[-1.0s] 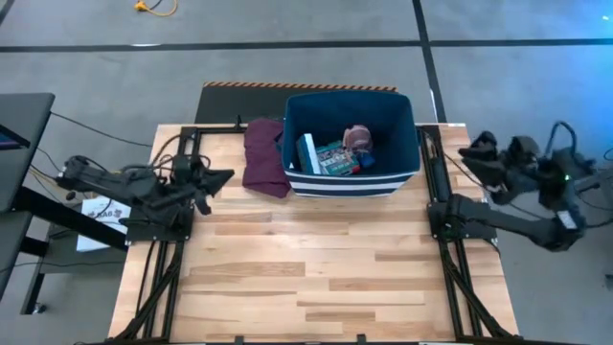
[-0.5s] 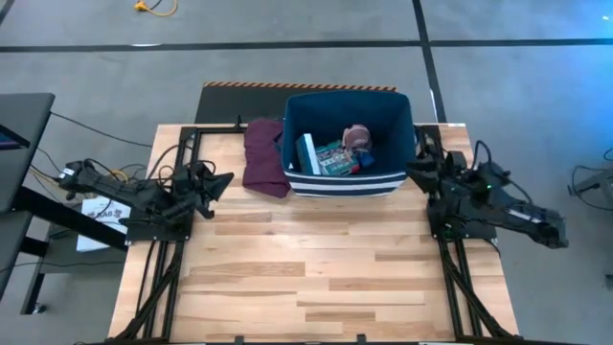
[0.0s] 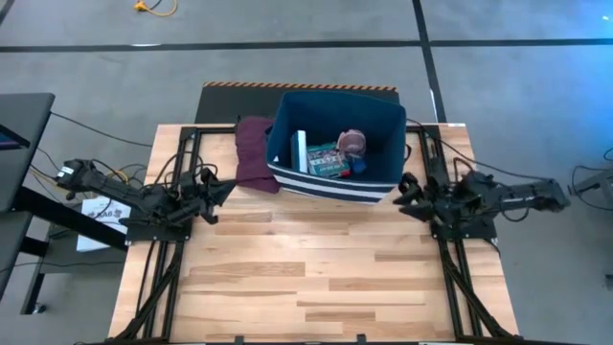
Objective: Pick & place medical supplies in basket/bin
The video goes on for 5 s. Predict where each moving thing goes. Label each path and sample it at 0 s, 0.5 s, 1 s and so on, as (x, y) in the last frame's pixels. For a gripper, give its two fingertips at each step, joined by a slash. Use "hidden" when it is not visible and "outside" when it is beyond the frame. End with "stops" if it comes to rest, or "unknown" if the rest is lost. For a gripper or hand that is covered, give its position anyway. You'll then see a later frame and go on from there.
robot's left gripper: (239, 181)/(239, 181) (240, 184)/(240, 184) (241, 191)/(241, 191) (245, 196)/(245, 196) (253, 211)/(253, 211) (244, 219)/(244, 219) (237, 214)/(237, 214) stops
robot's right gripper: (396, 207)/(391, 200) (402, 245)/(396, 238) (405, 247)/(399, 240) (403, 244)/(397, 236) stops

